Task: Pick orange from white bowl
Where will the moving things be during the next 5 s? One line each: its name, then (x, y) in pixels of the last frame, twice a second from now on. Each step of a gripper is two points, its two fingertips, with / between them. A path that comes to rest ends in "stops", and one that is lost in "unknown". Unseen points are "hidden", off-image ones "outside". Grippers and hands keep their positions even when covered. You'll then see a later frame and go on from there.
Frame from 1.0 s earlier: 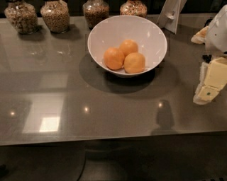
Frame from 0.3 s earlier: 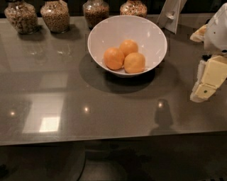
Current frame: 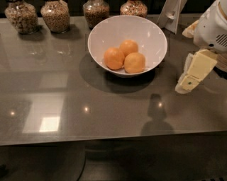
robot gripper: (181, 91)/(184, 34) (156, 78)/(170, 32) (143, 71)/(163, 31) (135, 66)/(159, 30) (128, 62)/(155, 29) (124, 63)/(151, 34) (123, 66)/(148, 39) (124, 68)/(147, 44) (125, 71)/(145, 48) (126, 72)/(144, 51) (127, 71)/(143, 53)

